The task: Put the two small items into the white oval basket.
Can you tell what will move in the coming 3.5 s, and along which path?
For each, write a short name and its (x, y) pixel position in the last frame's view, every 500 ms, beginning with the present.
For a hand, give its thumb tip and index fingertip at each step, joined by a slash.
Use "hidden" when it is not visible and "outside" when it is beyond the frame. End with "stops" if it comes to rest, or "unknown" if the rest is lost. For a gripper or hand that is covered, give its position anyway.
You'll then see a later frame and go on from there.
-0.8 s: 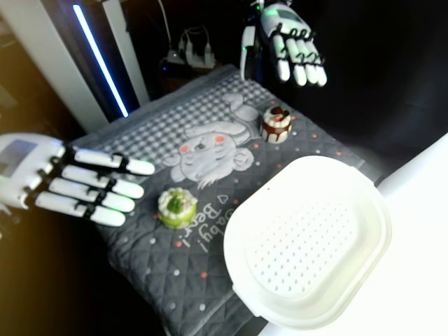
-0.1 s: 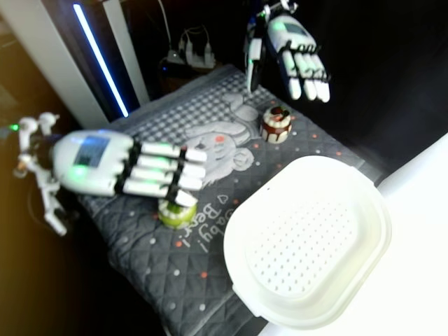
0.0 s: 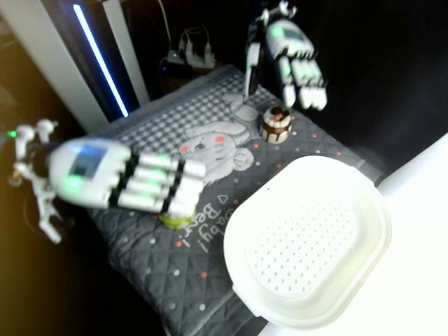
green toy cake: (177, 208) (177, 208) (177, 208) hidden hidden (315, 237) (323, 249) (317, 271)
chocolate-topped white toy cake: (276, 125) (274, 121) (274, 114) (282, 105) (296, 138) (310, 170) (357, 216) (368, 226)
left robot hand: (161, 171)/(205, 169) (164, 182)/(202, 186) (165, 190)/(197, 199) (170, 186)/(198, 196) (215, 188)/(254, 199) (260, 189)/(311, 203) (260, 178)/(316, 194) (203, 119)/(259, 121)
right robot hand: (247, 98)/(289, 106) (251, 112)/(284, 121) (257, 121)/(282, 128) (265, 116)/(293, 120) (273, 141)/(321, 161) (281, 166)/(349, 201) (274, 164)/(358, 202) (267, 100)/(353, 103)

